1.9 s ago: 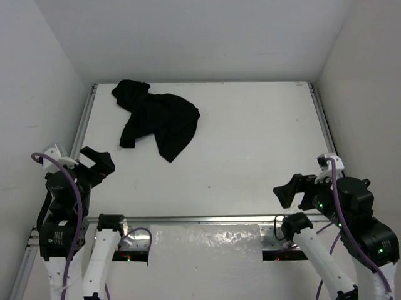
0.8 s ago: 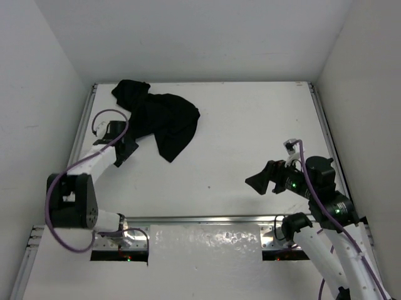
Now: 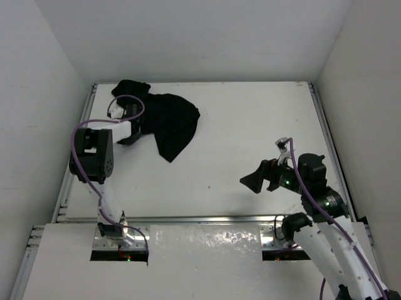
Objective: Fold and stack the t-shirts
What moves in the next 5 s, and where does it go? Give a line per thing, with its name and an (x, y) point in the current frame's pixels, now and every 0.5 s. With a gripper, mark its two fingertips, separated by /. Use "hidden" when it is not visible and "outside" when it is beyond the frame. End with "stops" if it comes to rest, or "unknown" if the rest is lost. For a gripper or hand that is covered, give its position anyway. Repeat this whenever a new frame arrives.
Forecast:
black t-shirt: (159, 118) (158, 119) (156, 121) (155, 123) (156, 125) (156, 126) (155, 126) (150, 129) (149, 175) (190, 169) (210, 160)
left gripper: (122, 144)/(139, 136) (129, 143)/(141, 135) (123, 137)/(129, 133) (119, 134)/(121, 133) (118, 136)/(121, 134) (117, 137)/(120, 136) (117, 138)/(119, 137) (99, 89)/(101, 91) (34, 91)/(39, 93) (105, 87)/(108, 88) (148, 86)/(150, 87)
right gripper: (240, 181)/(257, 193) (208, 179)/(221, 181) (183, 168)/(192, 171) (170, 162)/(175, 166) (177, 166)/(181, 169) (180, 168)/(183, 170) (179, 167)/(181, 169) (208, 140)/(210, 143) (285, 126)/(286, 129) (281, 118)/(283, 121) (268, 116)/(270, 118)

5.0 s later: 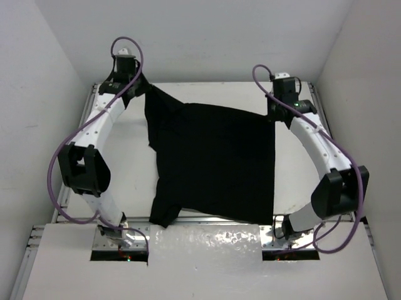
black t-shirt: (210, 159) (201, 106) (154, 145) (130, 175) (136, 179) (135, 178) (135, 176) (137, 168) (141, 157) (149, 174) (124, 186)
left gripper: (148, 86)/(150, 88) (60, 51)/(65, 53) (91, 58)/(94, 60) (114, 70)/(117, 74) (112, 79)/(114, 82) (107, 80)/(110, 83) (105, 80)/(108, 83) (96, 75)/(99, 78) (76, 74)/(81, 77) (103, 113)/(106, 116) (40, 156)/(46, 158)
right gripper: (268, 116)/(270, 118) (335, 90)/(336, 94) (279, 117)/(289, 126) (221, 168)/(236, 176) (178, 212)/(193, 214) (172, 220)/(182, 222) (176, 216)/(181, 218) (202, 180)/(207, 189) (234, 144)/(244, 166) (201, 179)/(214, 181) (178, 177)/(187, 177)

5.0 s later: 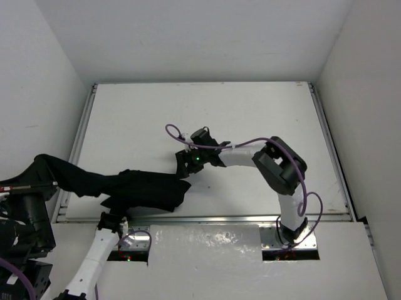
black t-shirt: (124, 186) (128, 187) (137, 183) (173, 161) (166, 168) (195, 160) (205, 149) (206, 148) (206, 149) (205, 149) (202, 148)
left gripper: (40, 156)/(46, 158) (48, 154)/(54, 156) (69, 141)/(74, 143) (71, 127)/(77, 129) (42, 87)/(49, 89) (134, 77)/(136, 79) (155, 80)/(141, 95) (143, 167)/(161, 161) (147, 206)/(174, 193) (155, 205)/(172, 195) (144, 186)/(148, 183)
right gripper: (177, 177)/(187, 177) (183, 187)/(189, 188) (196, 178)/(198, 180) (258, 143)/(260, 146) (294, 118)/(295, 121) (266, 115)/(267, 116) (250, 106)/(263, 107) (258, 149)/(274, 156) (262, 167)/(279, 176) (261, 166)/(278, 176) (262, 176)/(282, 185)

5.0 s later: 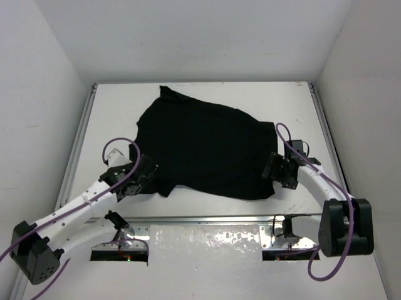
black t-shirt: (202, 148) (201, 149) (201, 149) (201, 149) (202, 148) (201, 126) (183, 147) (205, 164) (211, 155) (204, 134) (201, 128)
left gripper: (143, 184)/(146, 182) (143, 191)/(147, 189) (143, 188)/(147, 186) (144, 186)/(147, 184) (145, 180)/(148, 178) (108, 108)/(113, 110) (100, 75)/(105, 78) (141, 87)/(144, 88) (161, 94)/(163, 92) (160, 79)/(162, 78) (158, 82)/(161, 81)
right gripper: (263, 177)/(282, 186) (263, 187)/(277, 192) (261, 183)/(279, 191) (266, 190)/(277, 196) (270, 187)/(274, 190) (315, 121)/(316, 124) (322, 100)/(323, 103) (292, 106)/(294, 109) (274, 103)/(277, 105) (274, 93)/(276, 95) (268, 91)/(270, 93)

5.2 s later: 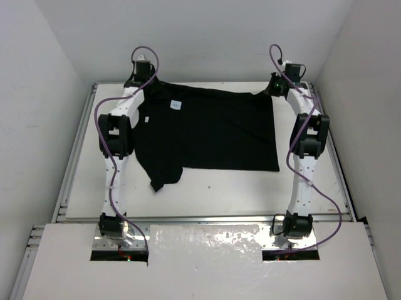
left gripper: (158, 87)/(160, 85) (151, 91)/(154, 90) (151, 94)/(153, 92) (146, 108)/(154, 99) (165, 110)/(178, 103) (181, 105)/(193, 104) (175, 110)/(186, 108) (173, 106)/(181, 105) (173, 107)/(182, 106) (173, 110)/(184, 109) (174, 111)/(182, 109)
right gripper: (264, 92)/(267, 94) (267, 93)/(269, 95) (268, 97)/(271, 99) (264, 105)/(273, 108) (257, 101)/(271, 104) (251, 99)/(266, 103) (246, 111)/(263, 117) (245, 115)/(262, 121) (244, 115)/(261, 120) (242, 115)/(259, 120) (240, 116)/(257, 121)

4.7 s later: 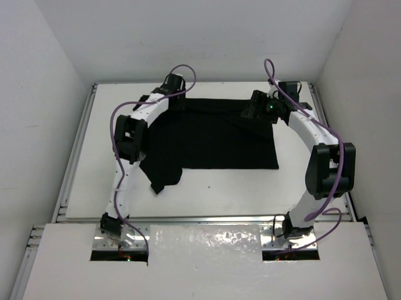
black t-shirt: (198, 135) (198, 135) (196, 135) (195, 136) (195, 136) (195, 136) (193, 137) stops
left gripper: (173, 111)/(185, 109) (175, 111)/(181, 109) (172, 111)/(177, 110) (162, 128)/(175, 123) (149, 131)/(164, 123) (146, 127)/(155, 120) (145, 126)/(151, 122) (139, 129)/(149, 122) (137, 132)/(151, 121) (138, 134)/(153, 124) (137, 138)/(153, 129)
right gripper: (241, 116)/(258, 121) (240, 116)/(257, 121) (238, 117)/(255, 122) (236, 118)/(253, 123) (232, 121)/(249, 126) (229, 124)/(246, 128) (228, 126)/(245, 129) (230, 119)/(247, 122) (238, 112)/(253, 113) (246, 108)/(257, 109) (250, 106)/(255, 107)

